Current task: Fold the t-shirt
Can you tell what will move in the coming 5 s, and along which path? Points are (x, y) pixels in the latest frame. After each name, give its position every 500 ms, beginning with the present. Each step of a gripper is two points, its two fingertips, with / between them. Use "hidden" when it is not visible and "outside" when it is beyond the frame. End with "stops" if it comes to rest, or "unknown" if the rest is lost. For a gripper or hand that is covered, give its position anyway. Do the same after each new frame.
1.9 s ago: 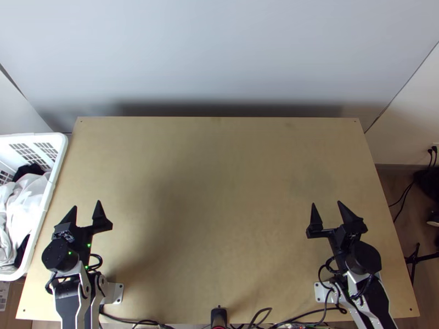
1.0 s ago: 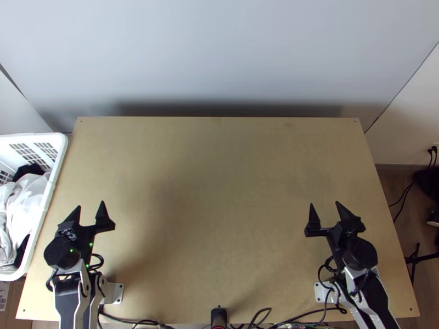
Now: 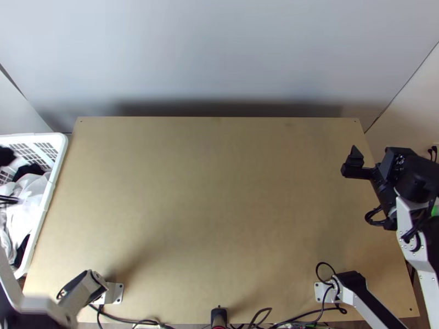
white t-shirt: (23, 208) (23, 208) (23, 208) (23, 208) (23, 207) (20, 194) (28, 173) (55, 147) (141, 199) (163, 223) (167, 229)
robot's left gripper: outside/(3, 149) outside outside outside/(2, 220) (4, 224)/(8, 220) outside outside (7, 94)/(7, 94) (121, 129)/(121, 129) (213, 182)/(213, 182) (253, 211)/(253, 211)
robot's right gripper: (349, 145)/(385, 147) (351, 152)/(387, 155) (354, 156)/(390, 159) (355, 156)/(392, 159) (356, 155)/(392, 159) (355, 157)/(390, 161) (352, 159)/(387, 162) (348, 165)/(383, 169) stops

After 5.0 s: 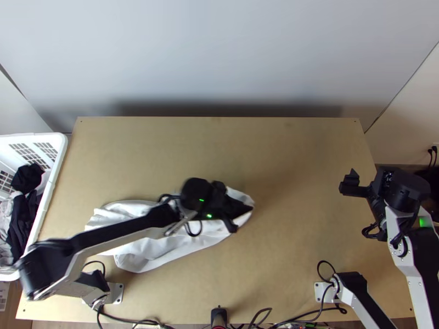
white t-shirt: (167, 229) (173, 229) (178, 230) stops
robot's left gripper: (253, 211)/(253, 211) (270, 223)/(270, 223) (275, 241)/(275, 241) (275, 231)/(290, 246) (254, 160)/(275, 167) (180, 107)/(200, 103) (112, 124)/(136, 120) (82, 143)/(107, 138) (73, 148)/(97, 141) (71, 155)/(94, 146) (75, 159)/(97, 151)
robot's right gripper: (348, 168)/(382, 171) (346, 166)/(379, 169) (343, 165)/(376, 168) (342, 162)/(375, 165) (317, 164)/(347, 165) (259, 180)/(284, 178) (192, 206)/(216, 201) (154, 223)/(174, 205) (143, 236)/(157, 215) (145, 228)/(159, 212) (150, 225)/(165, 209)

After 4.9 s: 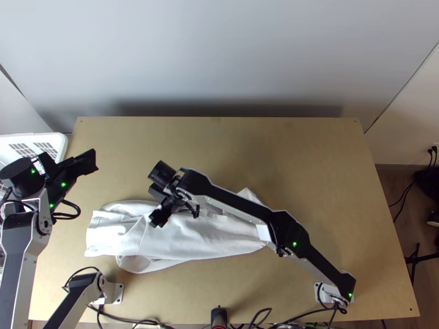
white t-shirt: (178, 230) (178, 230) (178, 230) (178, 230) (180, 226) (186, 213) (197, 203) (208, 196) (215, 192) (221, 188) (224, 188)
robot's left gripper: (75, 159)/(97, 151) (76, 161)/(97, 152) (77, 161)/(98, 152) (80, 161)/(101, 152) (81, 161)/(101, 152) (82, 161)/(102, 152) (86, 164)/(106, 155) (96, 184)/(116, 176) (96, 189)/(115, 181) (112, 198)/(125, 185) (129, 198)/(141, 187)
robot's right gripper: (152, 225)/(163, 212) (150, 223)/(166, 206) (152, 223)/(169, 208) (154, 228)/(165, 219) (155, 207)/(156, 207) (180, 156)/(181, 156) (215, 136)/(215, 136) (235, 128)/(235, 128) (251, 123)/(251, 123) (268, 118)/(268, 118) (272, 118)/(272, 118)

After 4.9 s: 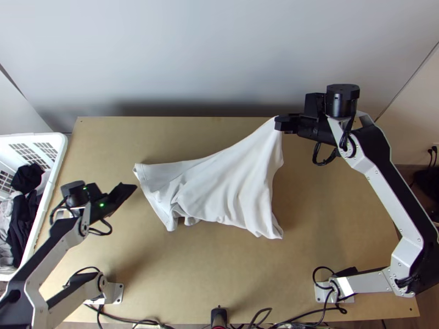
white t-shirt: (224, 188) (223, 189) (223, 190) (224, 190) (224, 189) (226, 187) (224, 172) (221, 138) (223, 164) (225, 189) (249, 148)
robot's left gripper: (126, 199)/(138, 188) (138, 190)/(149, 179) (139, 183)/(151, 173) (141, 182)/(152, 172) (146, 184)/(158, 175) (153, 182)/(153, 182) (134, 133)/(134, 133) (89, 68)/(89, 68) (22, 44)/(22, 44) (59, 69)/(59, 69) (83, 63)/(83, 63)
robot's right gripper: (273, 118)/(273, 118) (271, 121)/(271, 121) (271, 123)/(271, 123) (273, 123)/(273, 123) (274, 122)/(274, 122) (277, 121)/(277, 121) (289, 107)/(290, 107) (348, 45)/(348, 45) outside (386, 48)/(386, 48) (383, 32)/(383, 32)

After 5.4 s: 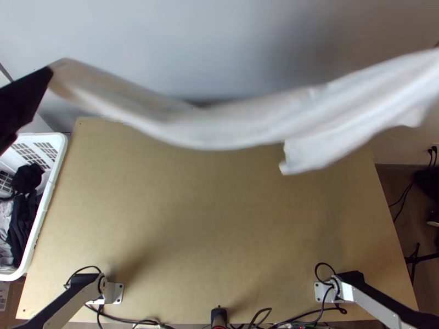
white t-shirt: (269, 115) (259, 152) (248, 190) (241, 211) (237, 207) (231, 198) (229, 189) (229, 191) (228, 192) (228, 195) (229, 198)
robot's left gripper: (59, 69)/(59, 69) (69, 113)/(69, 113) (136, 147)/(136, 147) (147, 151)/(147, 151) (151, 134)/(151, 134) (154, 128)/(154, 128) (150, 120)/(150, 120) (148, 122)/(148, 122) (153, 127)/(153, 127) (155, 134)/(155, 134) (153, 141)/(153, 141)
robot's right gripper: outside outside (318, 135)/(318, 135) (314, 130)/(314, 130) (305, 126)/(305, 126) (298, 120)/(298, 120) (297, 115)/(297, 115) (300, 117)/(300, 117) (296, 125)/(296, 125) (297, 136)/(297, 136) (301, 146)/(301, 146)

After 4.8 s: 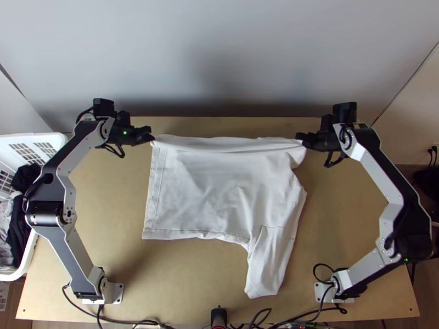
robot's left gripper: (154, 140)/(154, 140) (153, 144)/(153, 144) (154, 161)/(154, 161) (153, 165)/(153, 165) (153, 165)/(153, 165) (155, 164)/(155, 164) (154, 164)/(154, 164) (155, 162)/(155, 162) (156, 162)/(156, 162) (158, 161)/(158, 161) (150, 155)/(150, 155)
robot's right gripper: (301, 142)/(301, 142) (301, 153)/(301, 153) (299, 171)/(299, 171) (300, 189)/(301, 189) (293, 175)/(315, 176) (281, 148)/(301, 151) (271, 151)/(290, 155) (277, 153)/(278, 153) (282, 130)/(283, 130) (290, 144)/(291, 144) (303, 148)/(303, 148)

